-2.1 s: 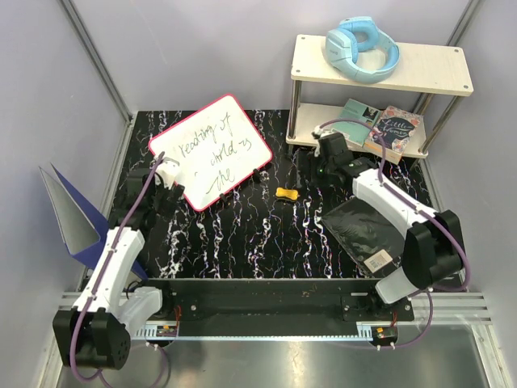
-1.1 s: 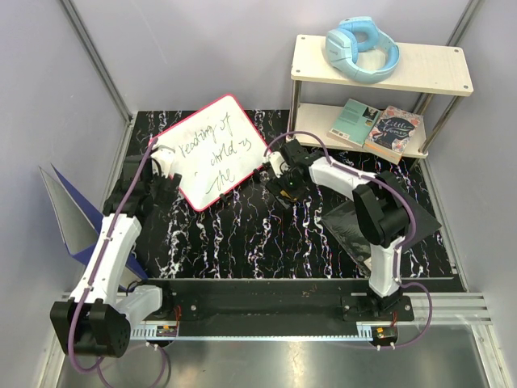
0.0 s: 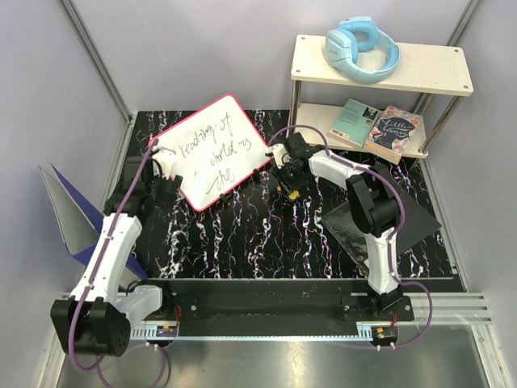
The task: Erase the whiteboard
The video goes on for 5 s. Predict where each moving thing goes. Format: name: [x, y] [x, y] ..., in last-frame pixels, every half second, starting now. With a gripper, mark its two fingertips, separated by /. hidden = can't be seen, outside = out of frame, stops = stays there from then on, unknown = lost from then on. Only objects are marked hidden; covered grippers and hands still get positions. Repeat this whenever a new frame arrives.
yellow bone-shaped eraser: [288, 192] [282, 187] [267, 167] [255, 156] [251, 151] [250, 146] [258, 139] [252, 135] [230, 147] [205, 179] [211, 178]
robot's left gripper: [138, 188]/[168, 197] [129, 176]/[160, 180] [128, 149]/[153, 143] [141, 143]/[163, 139] [151, 145]/[170, 141] [169, 143]/[171, 143] [173, 145]/[173, 145] [171, 149]/[172, 149] stops
robot's right gripper: [285, 194]/[291, 189] [285, 192]/[285, 192] [266, 166]/[266, 166] [253, 154]/[253, 154] [250, 150]/[250, 150] [250, 148]/[250, 148] [261, 139]/[261, 139] [254, 135]/[254, 135] [229, 148]/[229, 148] [207, 179]/[207, 179] [212, 175]/[212, 175]

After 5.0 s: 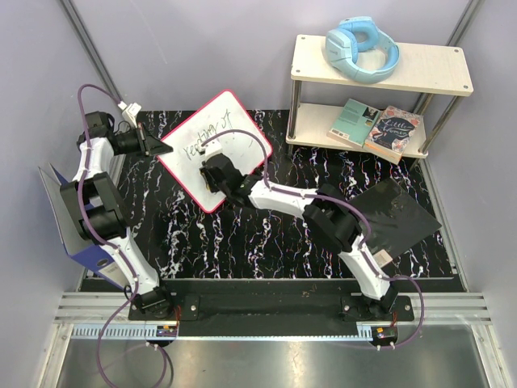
yellow bone-shaped eraser: [210, 179] [244, 143] [221, 157] [215, 158] [258, 130] [245, 149] [196, 160] [184, 154] [201, 143] [234, 122] [226, 138]
robot's left gripper: [171, 149]/[172, 149] [171, 149]/[172, 149] [171, 150]/[172, 149] [171, 150]/[171, 149] [171, 151]/[172, 151] [171, 152]/[171, 152] [170, 152]/[170, 151] [170, 151]/[170, 151] [170, 153]/[171, 152] [170, 157]/[171, 157] [171, 161]/[172, 161]
robot's right gripper: [211, 176]/[211, 176] [256, 138]/[256, 138] [221, 158]/[221, 158] [217, 158]/[217, 158] [262, 129]/[262, 129] [248, 151]/[248, 151] [199, 161]/[199, 161] [187, 154]/[187, 154] [202, 140]/[202, 140] [237, 123]/[237, 123] [228, 140]/[228, 140]

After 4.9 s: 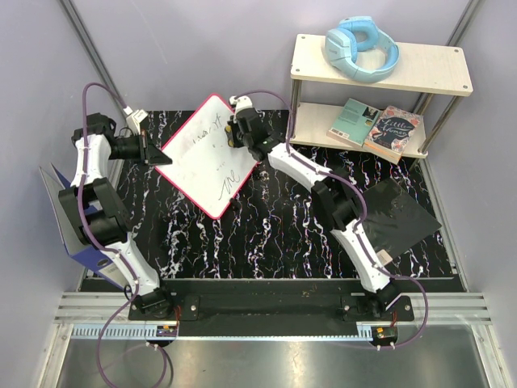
yellow bone-shaped eraser: [231, 135] [209, 144] [185, 147] [194, 133] [215, 118] [222, 117] [222, 119] [211, 137] [193, 153] [207, 134] [224, 120]
robot's right gripper: [231, 137]/[231, 137] [206, 147]/[206, 147] [180, 147]/[180, 147] [187, 141]/[187, 141] [216, 119]/[216, 119] [225, 117]/[225, 117] [222, 121]/[222, 121] [212, 137]/[212, 137] [191, 156]/[191, 156] [200, 138]/[200, 138] [228, 119]/[228, 119]

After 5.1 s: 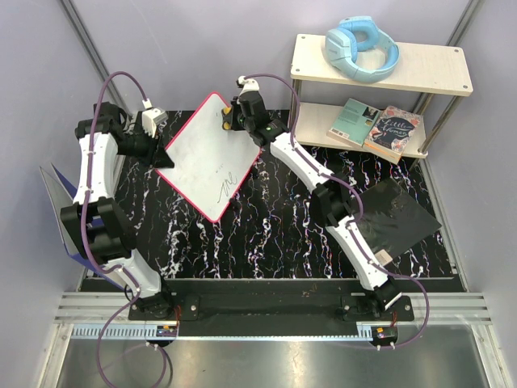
yellow bone-shaped eraser: [227, 118] [225, 119] [219, 128] [222, 151] [223, 176] [217, 186] [240, 182] [238, 180] [227, 178] [216, 188] [216, 205]
robot's right gripper: [228, 119]/[228, 119] [226, 120]/[226, 120] [219, 128]/[219, 128] [227, 153]/[227, 153] [222, 177]/[222, 177] [217, 186]/[218, 186] [241, 183]/[241, 183] [239, 180]/[239, 180] [228, 178]/[228, 178] [217, 188]/[217, 188] [216, 205]/[216, 205]

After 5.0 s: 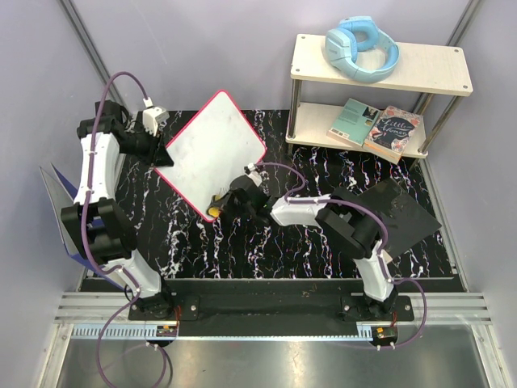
yellow bone-shaped eraser: [216, 206] [232, 183] [226, 188] [222, 192] [220, 194] [215, 201] [211, 217] [202, 205] [211, 209] stops
robot's right gripper: [216, 205]/[216, 205] [234, 182]/[234, 182] [231, 177]/[231, 177] [223, 192]/[223, 192] [221, 195]/[221, 195] [215, 200]/[215, 201] [213, 219]/[213, 219] [203, 204]/[203, 204] [219, 211]/[219, 211] [210, 207]/[210, 207] [217, 207]/[217, 207]

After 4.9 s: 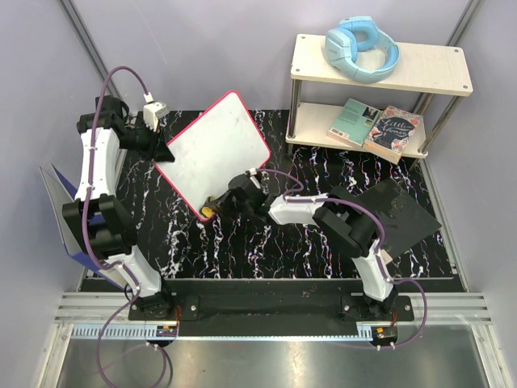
red-framed whiteboard: [212, 155] [212, 153] [211, 147] stops
yellow bone-shaped eraser: [208, 208] [222, 202] [219, 194] [223, 163] [238, 172] [268, 169] [274, 188] [269, 205] [264, 205] stops
robot's left gripper: [172, 156]/[174, 158] [173, 156]/[176, 158] [171, 153]/[174, 155] [171, 154]/[174, 156] [171, 152]/[174, 154] [173, 150]/[175, 151] [176, 144]/[177, 145] [177, 142]/[178, 142] [170, 143]/[176, 146] [166, 147]/[179, 153] [145, 140]/[167, 143]
robot's right gripper: [211, 206]/[211, 206] [225, 200]/[225, 200] [221, 192]/[221, 192] [225, 162]/[225, 162] [238, 178]/[238, 178] [273, 151]/[273, 151] [282, 195]/[282, 195] [264, 204]/[269, 205] [257, 199]/[273, 204] stops

